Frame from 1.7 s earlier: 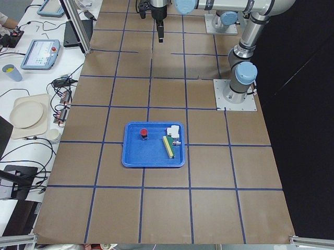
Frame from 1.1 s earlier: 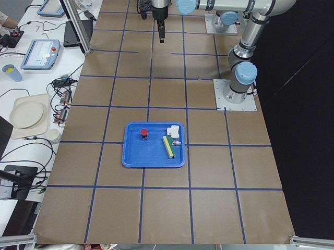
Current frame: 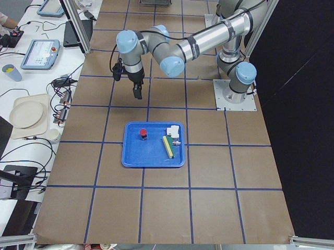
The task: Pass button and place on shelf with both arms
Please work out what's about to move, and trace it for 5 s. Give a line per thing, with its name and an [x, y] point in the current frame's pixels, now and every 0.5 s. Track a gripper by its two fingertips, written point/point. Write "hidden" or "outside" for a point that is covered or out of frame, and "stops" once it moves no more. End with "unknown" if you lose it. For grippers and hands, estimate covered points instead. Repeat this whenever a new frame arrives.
red push button: [144, 134] [144, 134] [144, 134] [144, 134] [144, 134] [144, 130] [145, 113] [147, 97] [147, 88] hidden hidden
robot's left gripper: [141, 98]/[142, 85] [138, 136]/[142, 121] [139, 143]/[142, 128] [142, 141]/[144, 126] [144, 141]/[145, 127] [145, 140]/[145, 127] [145, 138]/[146, 131] [146, 120]/[147, 113] [152, 72]/[154, 66] [161, 47]/[162, 40] [160, 26]/[161, 19]

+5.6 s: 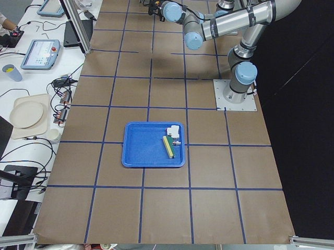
robot's right gripper: outside outside outside/[166, 1] outside outside outside [152, 2]/[166, 3] [153, 2]/[167, 3] [154, 3]/[165, 3] [156, 3]/[162, 3] [156, 2]/[161, 3]

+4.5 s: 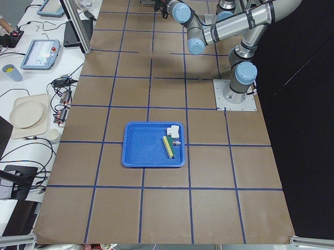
robot's left gripper: [163, 7]/outside [163, 7]/outside [160, 11]/outside [153, 23]/[154, 6] [147, 32]/[143, 17] [152, 39]/[150, 28] [155, 42]/[154, 32] [152, 40]/[151, 31] stops
robot's right gripper: [156, 3]/[162, 3] [156, 2]/[161, 3] outside outside outside outside outside outside stops

